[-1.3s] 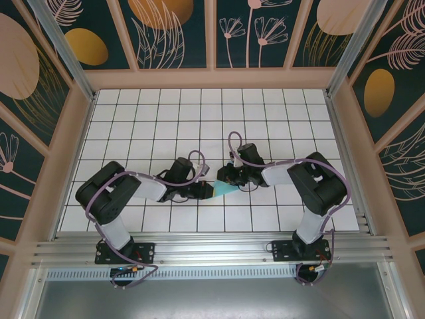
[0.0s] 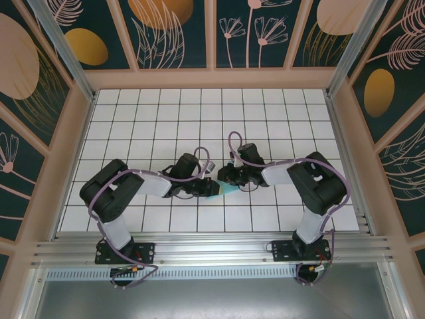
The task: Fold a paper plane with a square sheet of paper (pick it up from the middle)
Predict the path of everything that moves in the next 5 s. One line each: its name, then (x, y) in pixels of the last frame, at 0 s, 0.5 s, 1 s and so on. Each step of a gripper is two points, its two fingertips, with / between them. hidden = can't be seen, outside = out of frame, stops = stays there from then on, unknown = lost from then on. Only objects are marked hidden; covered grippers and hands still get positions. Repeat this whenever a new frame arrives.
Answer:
robot's left gripper: (219, 192)/(221, 192) (215, 194)/(217, 194) (210, 198)/(212, 198) (206, 196)/(209, 196) (218, 186)/(220, 186) (217, 189)/(217, 189) stops
robot's right gripper: (218, 178)/(220, 179) (218, 178)/(220, 179) (217, 178)/(220, 179) (217, 178)/(220, 179) (217, 178)/(220, 179) (217, 177)/(220, 178) (228, 167)/(228, 167) (220, 182)/(220, 182) (225, 175)/(225, 176) (234, 164)/(234, 165) (241, 157)/(242, 157)

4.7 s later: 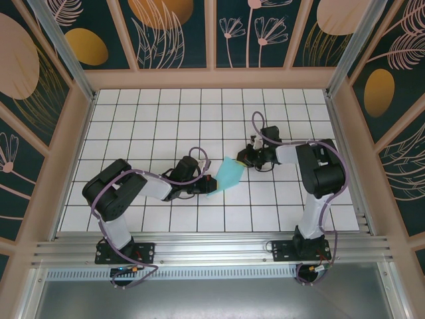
light blue folded paper: (228, 175) (227, 175) (227, 175) (224, 175) (221, 176) (220, 177) stops
robot's left gripper: (216, 187)/(217, 187) (216, 186)/(217, 186) (216, 186)/(217, 186) (215, 187)/(215, 187) (204, 191)/(205, 191) (214, 186)/(215, 186) (213, 188)/(213, 188) (211, 189)/(212, 189) (208, 168)/(212, 167) (201, 177)/(207, 177) (202, 181)/(208, 181)
robot's right gripper: (237, 160)/(238, 160) (248, 147)/(249, 148) (224, 169)/(225, 170) (224, 173)/(225, 173) (219, 175)/(220, 175) (219, 175)/(219, 175) (224, 170)/(225, 171) (240, 155)/(242, 156) (231, 176)/(238, 180) (225, 185)/(231, 190) (223, 181)/(229, 186)

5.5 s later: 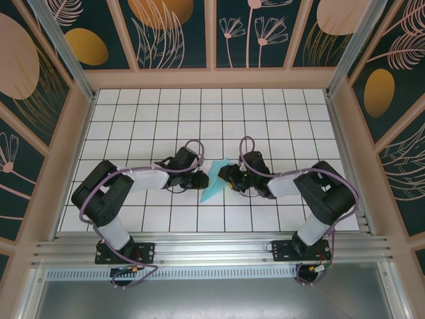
light blue folded paper: (216, 178) (216, 177) (216, 176) (217, 177) (217, 178) (211, 178) (204, 179) (201, 179) stops
robot's left gripper: (203, 184)/(208, 184) (203, 184)/(207, 184) (201, 183)/(206, 182) (173, 168)/(182, 165) (148, 168)/(158, 163) (153, 172)/(165, 167) (168, 174)/(180, 170) (178, 180)/(189, 176) (181, 180)/(193, 176) (181, 180)/(195, 175) (177, 179)/(190, 172)
robot's right gripper: (218, 175)/(224, 180) (212, 173)/(217, 176) (214, 174)/(215, 174) (231, 155)/(232, 155) (215, 177)/(217, 176) (190, 174)/(206, 172) (212, 176)/(216, 177) (207, 184)/(209, 185) (215, 185)/(217, 186) (216, 181)/(217, 182) (205, 185)/(207, 185)

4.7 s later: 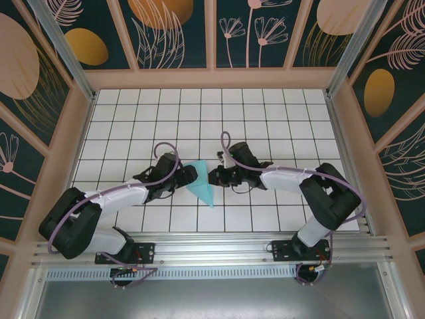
robot's left gripper: (179, 179)/(194, 173) (179, 178)/(192, 172) (186, 180)/(198, 173) (197, 179)/(203, 175) (200, 177)/(200, 177) (199, 177)/(199, 177) (199, 177)/(199, 177) (199, 177)/(199, 177) (198, 177)/(199, 177) (191, 176)/(198, 170) (178, 171)/(188, 163)
robot's right gripper: (207, 180)/(209, 181) (207, 185)/(209, 185) (211, 187)/(213, 188) (211, 187)/(213, 187) (211, 185)/(215, 186) (208, 192)/(214, 188) (203, 198)/(209, 192) (204, 194)/(208, 190) (207, 191)/(210, 188) (209, 189)/(209, 189) (208, 187)/(208, 186)

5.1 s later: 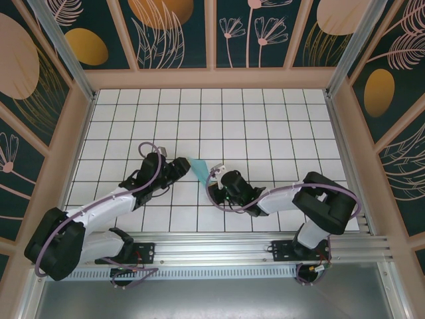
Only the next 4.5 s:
robot's left gripper: (178, 171)/(188, 164) (186, 175)/(198, 166) (191, 175)/(200, 168) (194, 179)/(200, 176) (196, 182)/(199, 181) (196, 182)/(198, 181) (196, 182)/(198, 181) (189, 177)/(197, 174) (173, 163)/(186, 157) (184, 169)/(194, 165)
robot's right gripper: (208, 187)/(209, 187) (207, 188)/(207, 188) (204, 193)/(204, 192) (205, 192)/(205, 191) (205, 194)/(207, 193) (206, 196)/(210, 192) (207, 193)/(210, 191) (208, 192)/(209, 192) (204, 187)/(204, 186) (203, 189)/(203, 188)

